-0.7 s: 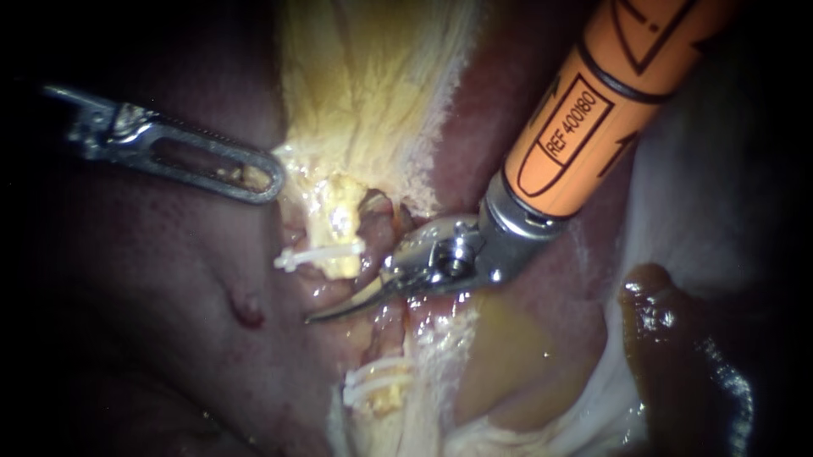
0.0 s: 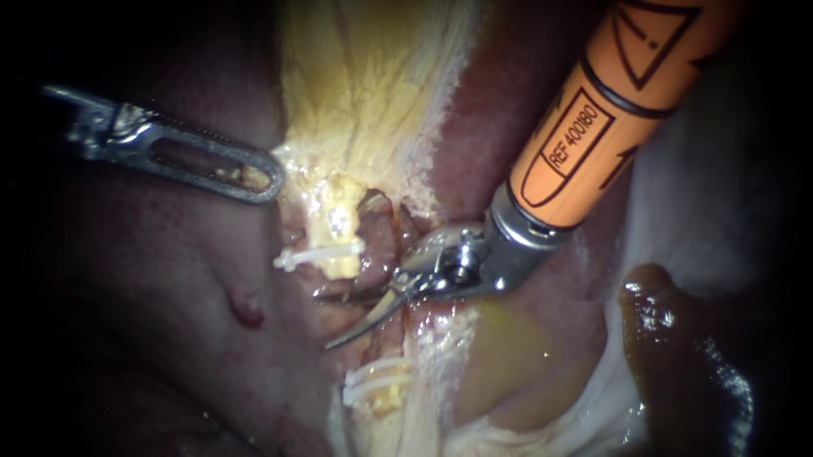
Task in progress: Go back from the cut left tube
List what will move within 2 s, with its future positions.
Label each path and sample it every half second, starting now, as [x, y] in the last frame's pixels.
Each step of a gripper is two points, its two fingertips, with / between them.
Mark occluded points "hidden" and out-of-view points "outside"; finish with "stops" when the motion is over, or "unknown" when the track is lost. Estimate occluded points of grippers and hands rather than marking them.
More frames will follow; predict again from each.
yellow gallbladder with clipped duct: [365, 117] [365, 117] [365, 117] [375, 120] [391, 124]
left gripper (forceps): [282, 176]/[278, 185] [282, 176]/[278, 185] [282, 176]/[278, 185] [312, 186]/[308, 195] [362, 202]/[358, 211]
right gripper (curved scissors): [320, 300]/[325, 348] [381, 289]/[389, 350] [462, 253]/[472, 324] [492, 234]/[501, 306] [494, 235]/[503, 307]

